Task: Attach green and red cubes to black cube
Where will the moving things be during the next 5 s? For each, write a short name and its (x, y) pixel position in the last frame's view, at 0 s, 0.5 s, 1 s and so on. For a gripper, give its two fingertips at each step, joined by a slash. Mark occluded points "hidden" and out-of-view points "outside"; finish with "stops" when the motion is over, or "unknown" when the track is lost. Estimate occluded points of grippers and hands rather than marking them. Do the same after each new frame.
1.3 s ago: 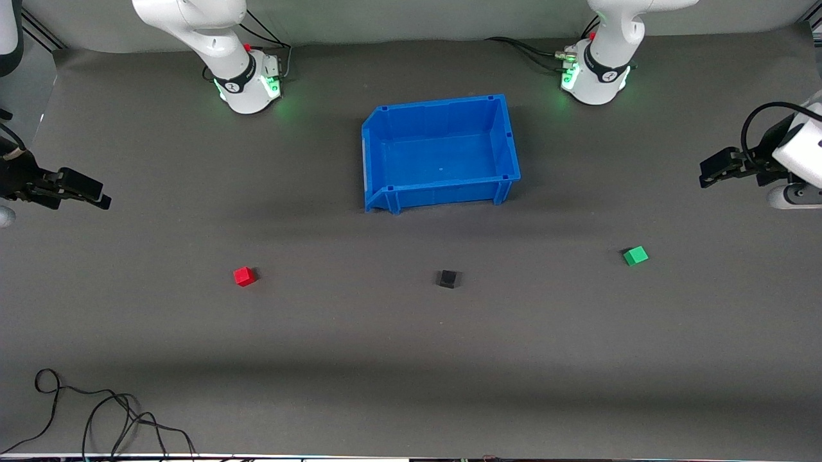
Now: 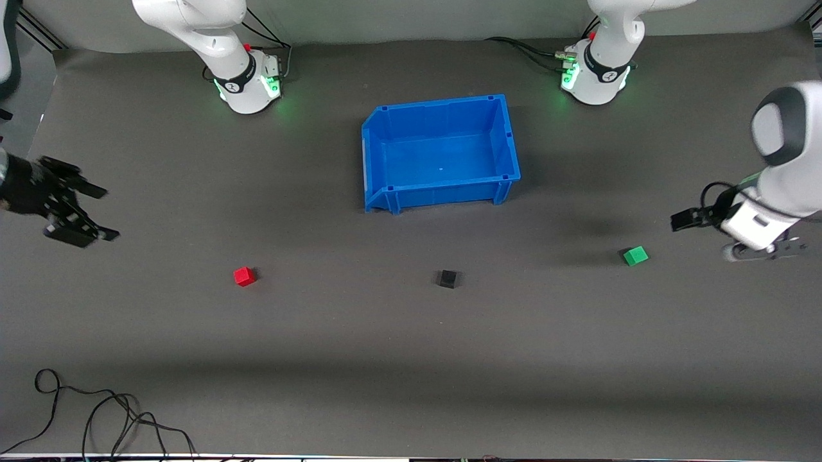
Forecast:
red cube: (244, 276) (244, 276) (244, 276) (244, 276) (244, 277) (250, 283) (271, 291) (344, 287) (387, 277) (417, 273) (429, 276)
green cube: (636, 255) (636, 255) (636, 255) (635, 256) (635, 257) (621, 263) (595, 273) (536, 283) (497, 281) (472, 279) (467, 281)
robot's left gripper: (674, 227)/(716, 223) (639, 261)/(672, 250) (625, 263)/(652, 251) (628, 267)/(649, 258) (631, 267)/(643, 262) (638, 268)/(649, 261) (594, 285)/(601, 272) (540, 295)/(541, 281) (491, 288)/(491, 275) (478, 289)/(478, 276) (470, 290)/(470, 276)
robot's right gripper: (106, 197)/(116, 235) (178, 232)/(182, 270) (217, 255)/(219, 289) (230, 261)/(237, 291) (242, 272)/(246, 286) (242, 275)/(245, 287) (271, 285)/(272, 299) (345, 283)/(344, 298) (396, 272)/(393, 286) (420, 266)/(416, 279) (431, 272)/(426, 286)

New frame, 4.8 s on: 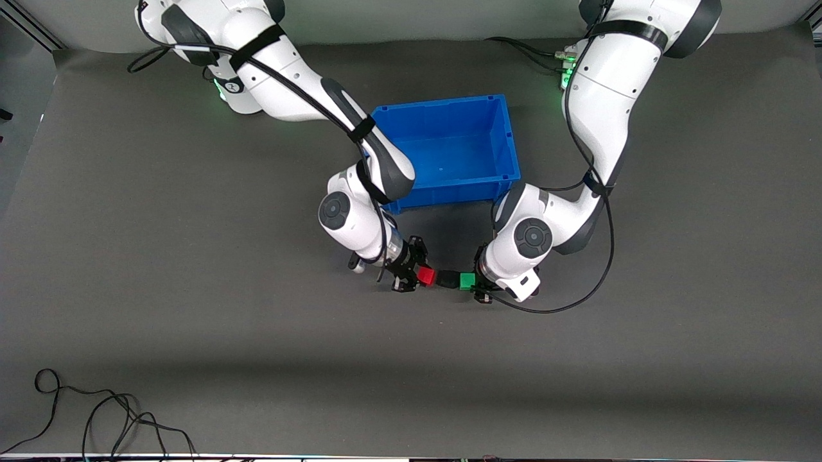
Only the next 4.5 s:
robot's left gripper: (472, 290)/(472, 277) (469, 289)/(469, 276) (476, 308)/(476, 274) (551, 316)/(552, 278) (603, 284)/(624, 252) (651, 237)/(687, 220) (695, 192)/(742, 188) (703, 177)/(755, 174) stops
robot's right gripper: (427, 271)/(423, 284) (436, 272)/(431, 286) (437, 270)/(434, 284) (434, 265)/(427, 296) (395, 251)/(400, 287) (289, 210)/(312, 246) (161, 198)/(198, 223) (54, 201)/(103, 206) (46, 202)/(96, 205) (57, 202)/(105, 204)

